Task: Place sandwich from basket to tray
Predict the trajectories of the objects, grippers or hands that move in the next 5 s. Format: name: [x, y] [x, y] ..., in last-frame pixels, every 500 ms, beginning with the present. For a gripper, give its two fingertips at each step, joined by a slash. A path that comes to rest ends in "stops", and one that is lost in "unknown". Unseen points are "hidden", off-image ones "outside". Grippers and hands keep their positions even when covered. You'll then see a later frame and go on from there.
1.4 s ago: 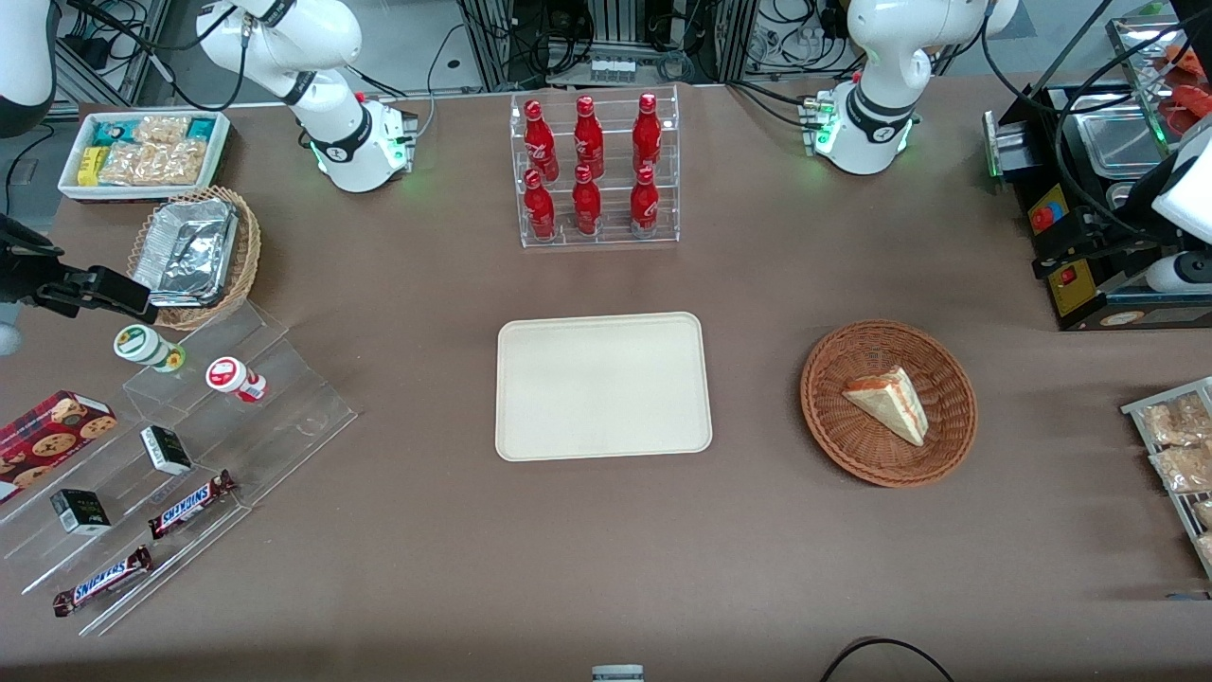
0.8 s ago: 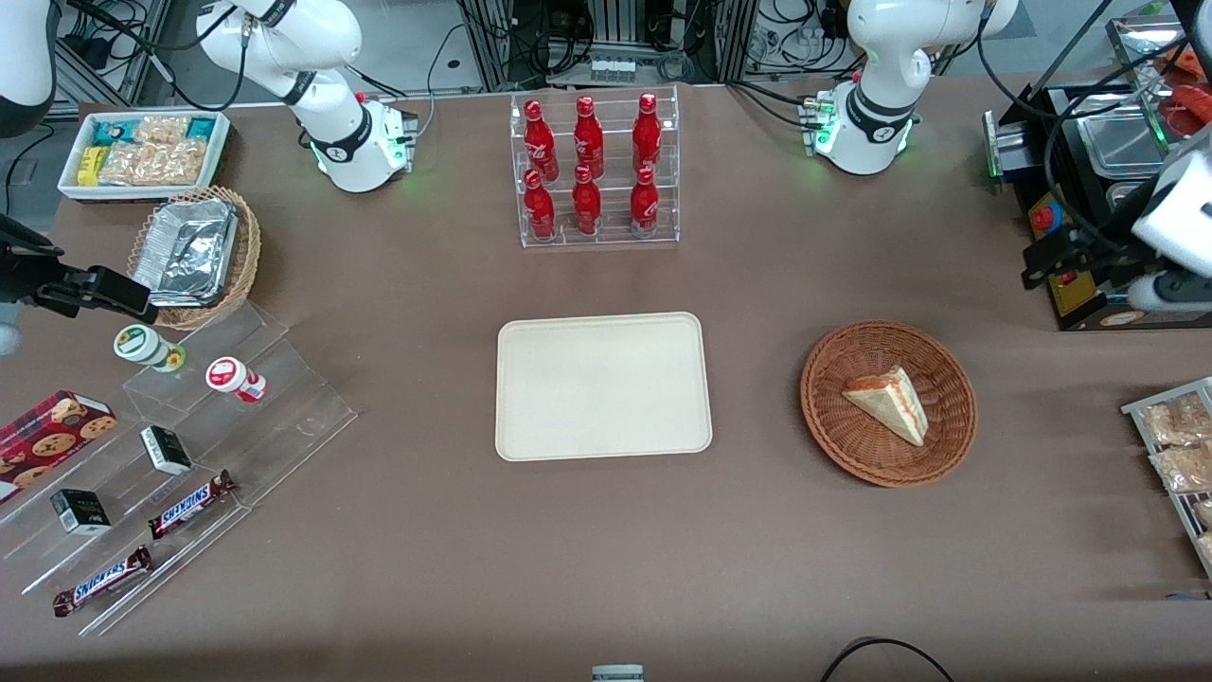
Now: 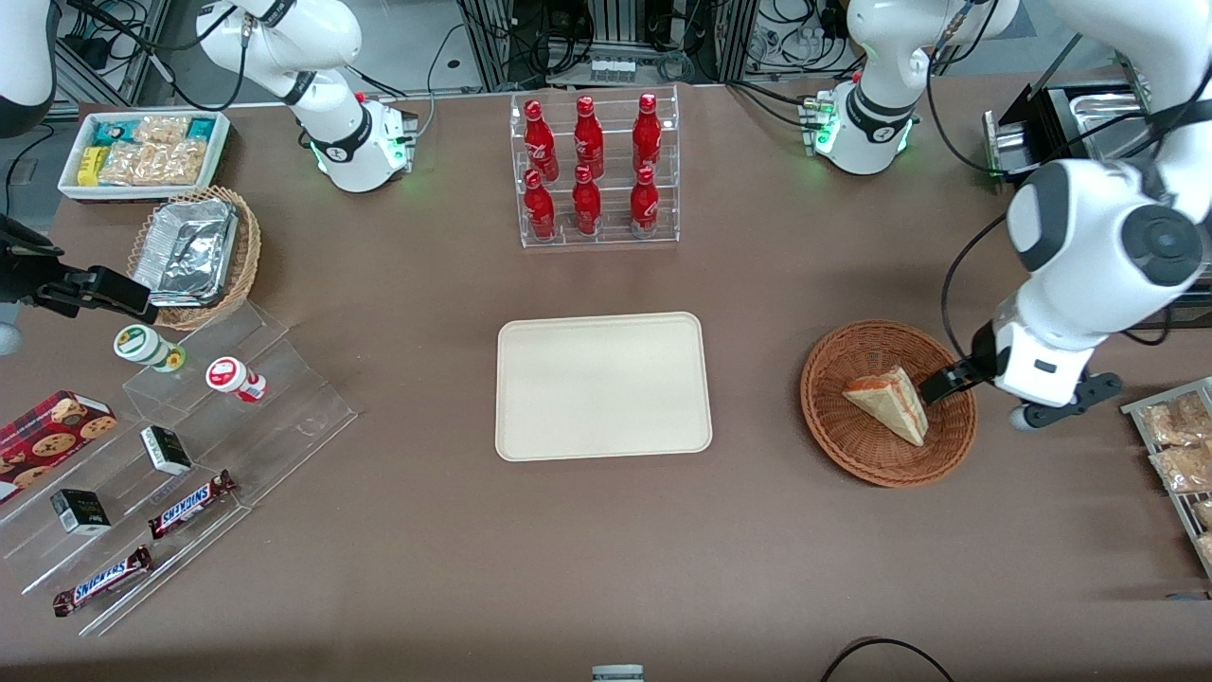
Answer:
triangular sandwich: [890, 402] [890, 402] [890, 402] [890, 402] [899, 404] [865, 398] [796, 386] [698, 382] [628, 381] [613, 382] [606, 383]
gripper: [927, 399]/[979, 375] [896, 400]/[935, 370] [882, 401]/[918, 371] [873, 404]/[907, 376] [884, 402]/[895, 393] [897, 378]/[908, 372] [789, 360]/[799, 358] [685, 346]/[694, 346] [617, 350]/[626, 351] [610, 357]/[618, 358] [605, 362]/[613, 363]

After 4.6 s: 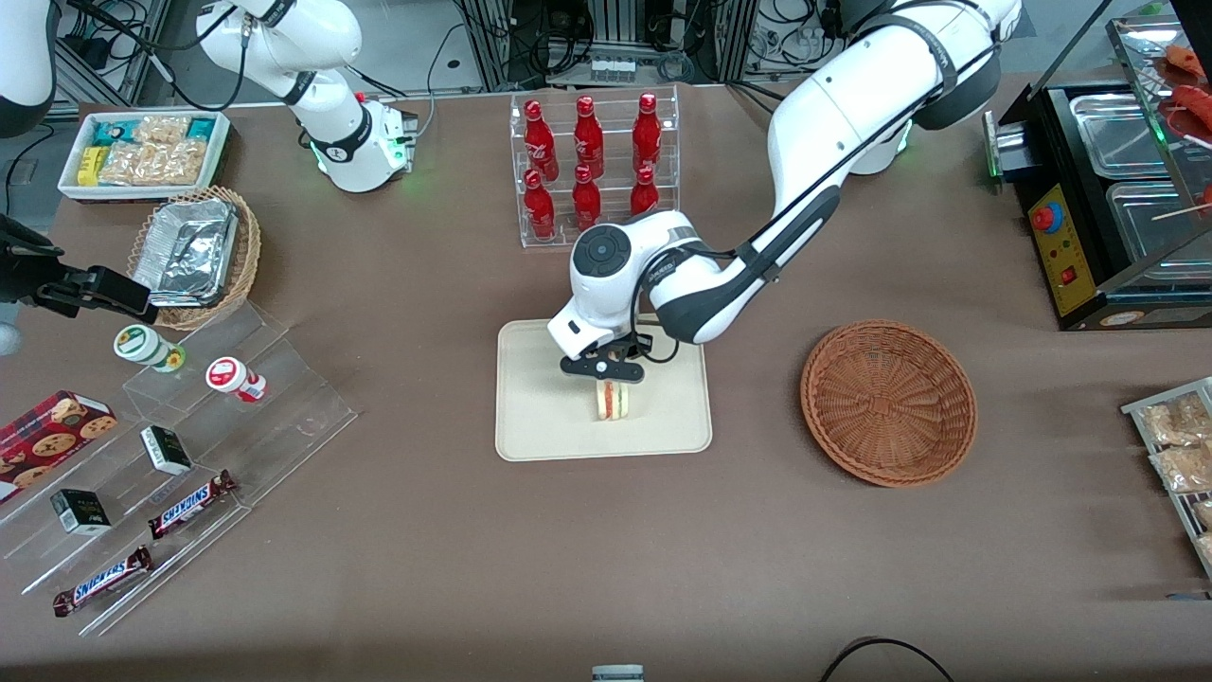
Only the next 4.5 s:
gripper: [610, 360]/[618, 360] [604, 362]/[612, 363] [594, 365]/[621, 368] [574, 371]/[625, 376] [612, 380]/[671, 371] [751, 389]/[815, 369] [862, 365]/[934, 349] [963, 329]/[1039, 319] [1029, 281]/[1109, 274] [1040, 265]/[1120, 259]

